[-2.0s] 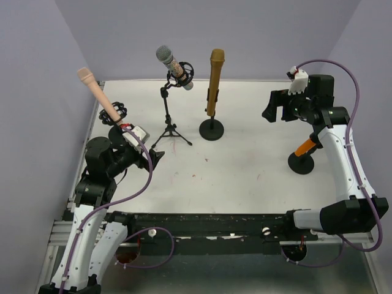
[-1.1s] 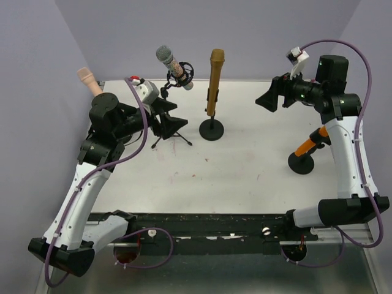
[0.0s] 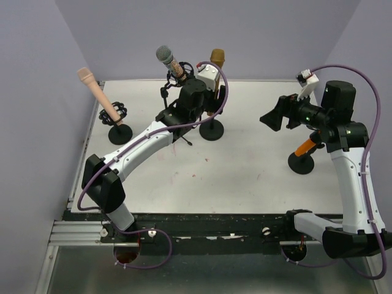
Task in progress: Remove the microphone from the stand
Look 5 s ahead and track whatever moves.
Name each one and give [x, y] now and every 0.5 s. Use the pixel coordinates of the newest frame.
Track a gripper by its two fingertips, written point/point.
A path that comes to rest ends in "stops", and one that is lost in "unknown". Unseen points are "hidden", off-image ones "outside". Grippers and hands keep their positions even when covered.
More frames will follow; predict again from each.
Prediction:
gold microphone: [214, 82] [216, 83] [220, 98] [223, 113] [213, 115] [207, 115] stops
black round-base stand with clip: [211, 116] [211, 116] [211, 131] [210, 146] stops
robot's left gripper: [202, 91]/[223, 98] [211, 92]/[221, 96] [214, 96]/[221, 101] [216, 120]/[218, 129] [212, 109]/[217, 129] [212, 101]/[217, 120] [211, 102]/[215, 116] [211, 109]/[213, 118] stops
robot's right gripper: [261, 117]/[278, 112] [260, 117]/[276, 112] [259, 116]/[275, 111] [253, 120]/[265, 112] [249, 124]/[258, 114] [239, 127]/[245, 114] [220, 137]/[222, 119] [210, 133]/[211, 119] [208, 130]/[208, 121] [208, 127]/[208, 123] [208, 127]/[208, 122]

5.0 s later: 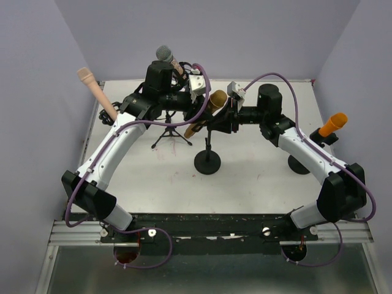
gold microphone: [206, 113] [195, 94] [168, 112] [140, 164] [130, 180] hidden [126, 179] stops
robot's left gripper: [213, 109]/[215, 117] [200, 89]/[203, 97] [169, 90]/[175, 101] [143, 154]/[149, 160] [133, 170]/[139, 175] [124, 167]/[131, 171] [130, 173]/[136, 177] [129, 169]/[140, 177] [130, 167]/[142, 176] [131, 155]/[143, 164] [150, 145]/[162, 156]
robot's right gripper: [208, 127]/[208, 122] [207, 126]/[208, 122] [208, 131]/[210, 118] [211, 130]/[215, 115] [213, 129]/[218, 114] [214, 130]/[219, 114] [214, 131]/[219, 115] [215, 133]/[220, 117] [215, 134]/[221, 118] [217, 132]/[222, 116] [202, 131]/[205, 120]

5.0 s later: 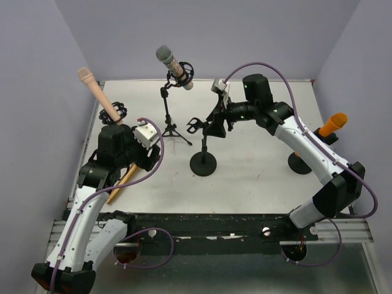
black round-base stand with clip: [202, 148] [204, 148] [203, 152] [203, 152] [203, 151] [202, 152] [205, 160] [206, 163] stops
robot's left gripper: [150, 144]/[162, 156] [157, 147]/[168, 159] [161, 149]/[171, 162] [163, 146]/[173, 157] [162, 145]/[172, 156] [162, 145]/[172, 156] [180, 157]/[184, 174] [194, 148]/[196, 159] [203, 152]/[204, 157] [205, 154]/[205, 156] [206, 157]/[206, 157]
robot's right gripper: [203, 133]/[206, 120] [202, 128]/[201, 124] [211, 141]/[207, 124] [212, 143]/[219, 130] [199, 142]/[206, 134] [201, 139]/[204, 135] [204, 151]/[202, 146] [210, 158]/[206, 152] stops

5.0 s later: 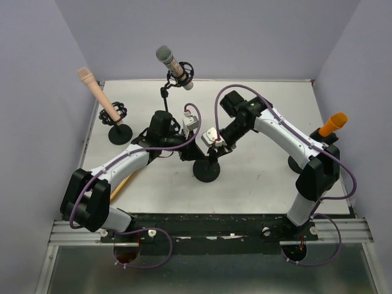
black round-base stand with clip: [206, 166] [207, 166] [208, 165] [208, 165] [208, 165] [208, 165] [205, 163] [215, 140] [229, 117] [232, 113] [232, 113]
robot's left gripper: [206, 157]/[206, 158] [203, 157]/[208, 163] [192, 149]/[199, 159] [180, 145]/[188, 160] [177, 140]/[184, 156] [177, 140]/[185, 156] [174, 137]/[183, 152] [172, 136]/[181, 151] [169, 138]/[179, 152] [166, 137]/[177, 150] [153, 100]/[170, 112]
robot's right gripper: [212, 159]/[208, 154] [213, 160]/[209, 155] [213, 161]/[206, 150] [213, 165]/[205, 146] [212, 157]/[205, 140] [211, 155]/[206, 143] [203, 148]/[203, 146] [215, 124]/[216, 122] [233, 101]/[235, 99] [229, 104]/[242, 92] [230, 97]/[242, 80]

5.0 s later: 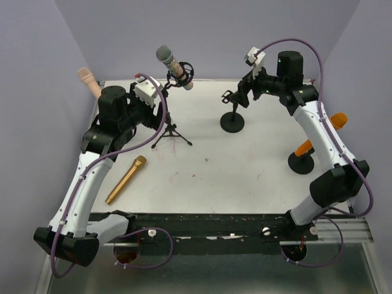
glittery microphone with silver head: [174, 67] [174, 67] [174, 67] [175, 67] [182, 77] [203, 99] [216, 105] [206, 111] stops
black tripod stand with shock mount: [172, 107] [172, 107] [172, 107] [172, 107] [177, 116] [191, 138] [195, 145] [193, 145] stops
robot's left gripper: [153, 100]/[170, 113] [152, 82]/[170, 94] [159, 78]/[174, 90] [169, 85]/[176, 92] [175, 94]/[181, 100] [193, 112]/[197, 120] [204, 116]/[208, 124] [197, 114]/[206, 135] [186, 112]/[198, 133] [196, 99]/[208, 119] [200, 96]/[209, 109]
robot's right gripper: [230, 97]/[242, 80] [234, 109]/[247, 92] [234, 110]/[246, 95] [233, 114]/[245, 99] [233, 117]/[245, 102] [231, 116]/[243, 102] [234, 108]/[246, 92] [233, 110]/[245, 93] [230, 104]/[238, 86] [225, 114]/[227, 90] [212, 126]/[212, 103]

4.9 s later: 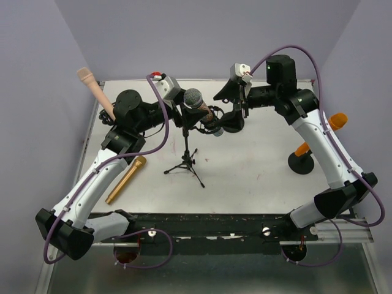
glittery microphone with silver head: [203, 111] [204, 111] [197, 101] [147, 99] hidden hidden hidden [122, 170] stops
robot's left gripper: [199, 95]/[209, 110] [203, 98]/[210, 110] [197, 84]/[204, 97] [149, 79]/[162, 98] [132, 124]/[139, 136] [121, 152]/[128, 162] [122, 150]/[130, 157] [121, 156]/[130, 162] [124, 159]/[133, 165] [124, 160]/[134, 166] [127, 151]/[138, 156]
robot's right gripper: [214, 124]/[213, 100] [208, 127]/[208, 107] [207, 126]/[207, 107] [206, 126]/[207, 103] [207, 115]/[208, 90] [209, 117]/[211, 92] [212, 118]/[215, 93] stops

